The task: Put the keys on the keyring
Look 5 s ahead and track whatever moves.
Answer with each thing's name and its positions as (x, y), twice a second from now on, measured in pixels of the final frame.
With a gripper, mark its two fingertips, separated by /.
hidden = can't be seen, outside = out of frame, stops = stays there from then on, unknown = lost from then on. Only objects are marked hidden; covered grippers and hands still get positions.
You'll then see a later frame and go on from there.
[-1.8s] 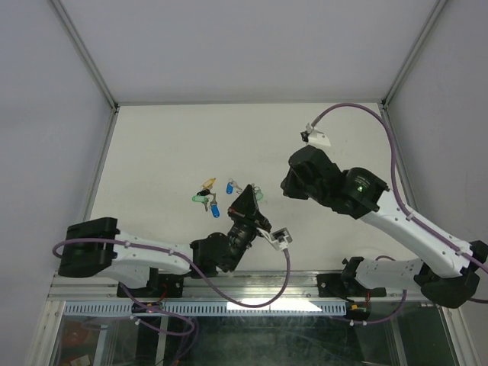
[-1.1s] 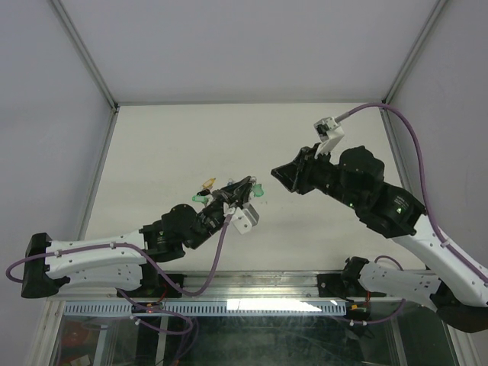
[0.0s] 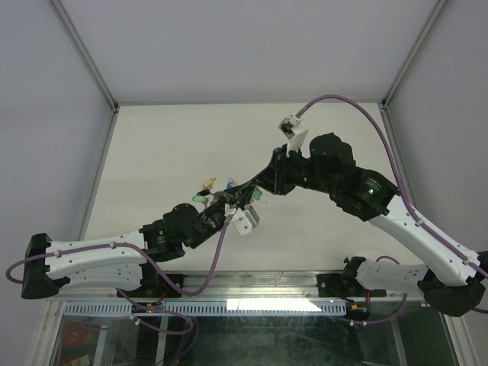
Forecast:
large metal keyring with keys: (254, 189) (253, 189) (255, 184) (258, 181) (259, 179) (258, 177) (259, 177) (262, 176) (263, 177) (264, 179) (267, 187)
robot's left gripper: (255, 182)/(256, 184) (254, 182)/(255, 184) (249, 175)/(255, 184) (247, 171)/(253, 180) (249, 170)/(252, 174) (251, 171)/(252, 173) (252, 170)/(253, 171) (253, 168)/(253, 169) (251, 170)/(252, 171) (252, 169)/(253, 170) (259, 177)/(260, 178)
robot's right gripper: (252, 180)/(254, 179) (253, 179)/(253, 179) (261, 166)/(261, 166) (265, 162)/(265, 162) (269, 163)/(269, 163) (269, 165)/(269, 165) (269, 165)/(269, 165) (277, 161)/(277, 161) (287, 160)/(295, 158) (292, 176)/(304, 169) (280, 191)/(289, 174)

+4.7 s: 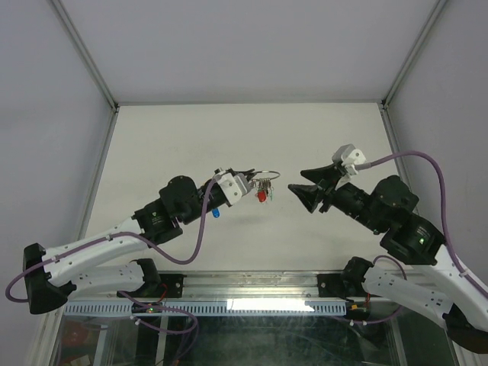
large metal keyring with keys: (265, 181) (270, 192) (268, 193) (269, 193) (272, 190) (274, 186) (277, 183) (275, 188) (273, 196) (272, 200) (271, 183)
robot's left gripper: (255, 171)/(256, 172) (263, 181)/(263, 183) (264, 184)/(264, 185) (261, 177)/(264, 185) (255, 165)/(261, 180) (252, 170)/(260, 186) (250, 174)/(258, 189) (250, 173)/(257, 188) (261, 174)/(264, 192) (269, 193)/(269, 195) (265, 182)/(265, 184)
robot's right gripper: (288, 184)/(299, 172) (274, 193)/(282, 175) (271, 192)/(273, 187) (274, 188)/(274, 188) (285, 184)/(285, 184) (284, 183)/(284, 183) (284, 178)/(285, 178) (284, 180)/(284, 180) (278, 190)/(278, 190) (276, 196)/(276, 196) (282, 202)/(291, 182)

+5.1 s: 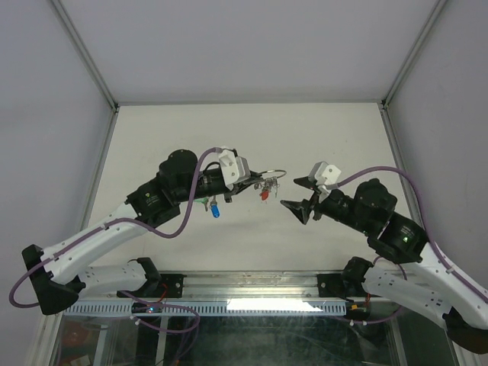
large metal keyring with keys: (270, 178) (268, 172) (268, 172) (268, 172) (269, 172) (271, 174) (272, 175) (273, 179) (274, 184) stops
robot's left gripper: (263, 177)/(263, 178) (261, 171)/(261, 172) (261, 171)/(261, 172) (260, 171)/(261, 172) (259, 170)/(259, 171) (260, 174)/(260, 175) (265, 175)/(266, 177) (266, 179)/(267, 180) (270, 182)/(271, 183) stops
robot's right gripper: (281, 199)/(292, 181) (270, 189)/(280, 177) (272, 181)/(279, 175) (273, 181)/(276, 178) (287, 170)/(287, 170) (298, 155)/(298, 155) (286, 152)/(286, 152) (276, 158)/(276, 158) (259, 168)/(261, 165) (274, 171)/(281, 156) (278, 188)/(285, 174)

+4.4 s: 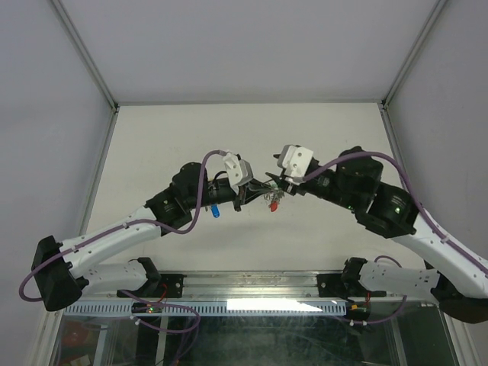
large metal keyring with keys: (274, 190) (273, 187) (272, 184) (274, 180) (278, 187) (282, 198) (281, 200) (276, 198) (272, 200) (271, 188) (267, 174)
robot's left gripper: (270, 187)/(270, 189) (269, 184)/(269, 186) (268, 183)/(268, 185) (248, 168)/(256, 183) (245, 162)/(254, 176) (229, 155)/(241, 166) (249, 165)/(258, 180) (266, 174)/(270, 191) (273, 188)/(273, 193) (271, 181)/(271, 183) (266, 166)/(266, 168)
robot's right gripper: (266, 171)/(273, 156) (280, 188)/(288, 173) (279, 172)/(280, 172) (284, 172)/(284, 172) (277, 175)/(278, 175) (284, 201)/(284, 201) (285, 195)/(285, 195) (282, 195)/(282, 195) (275, 198)/(276, 198) (281, 190)/(287, 178) (286, 181)/(294, 171)

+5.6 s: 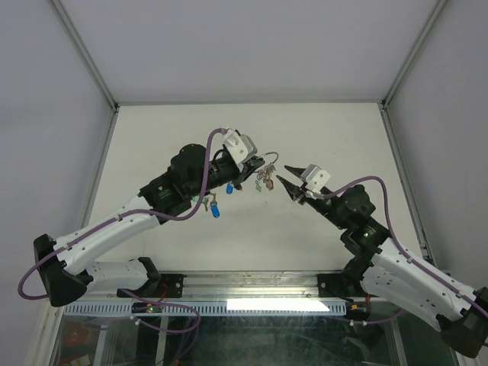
robot's right gripper: (277, 174)/(283, 166) (275, 171)/(280, 165) (273, 170)/(278, 164) (274, 167)/(277, 163) (275, 166)/(279, 163) (272, 167)/(278, 161) (273, 164)/(277, 160) (271, 165)/(277, 159) (270, 165)/(273, 162) (269, 162)/(270, 161) (275, 161)/(275, 161)

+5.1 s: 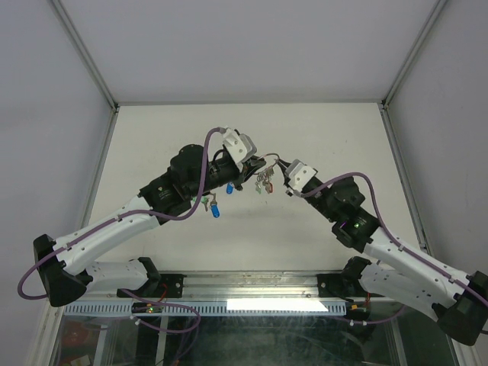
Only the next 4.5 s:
large metal keyring with keys: (265, 168) (271, 164) (273, 165) (274, 170) (275, 176) (274, 181) (274, 183) (270, 181) (262, 182) (267, 185)
robot's left gripper: (264, 160)/(265, 162) (264, 159)/(265, 161) (260, 155)/(267, 166) (273, 152)/(280, 168) (283, 157)/(287, 170) (286, 167)/(286, 169) (286, 167)/(287, 169) (274, 168)/(274, 169) (261, 166)/(262, 168) (267, 181)/(267, 182)
robot's right gripper: (277, 158)/(277, 158) (283, 153)/(283, 153) (289, 150)/(289, 150) (286, 155)/(286, 155) (284, 159)/(284, 159) (285, 160)/(285, 160) (286, 161)/(287, 159) (300, 159)/(307, 151) (284, 148)/(293, 147) (272, 157)/(278, 160)

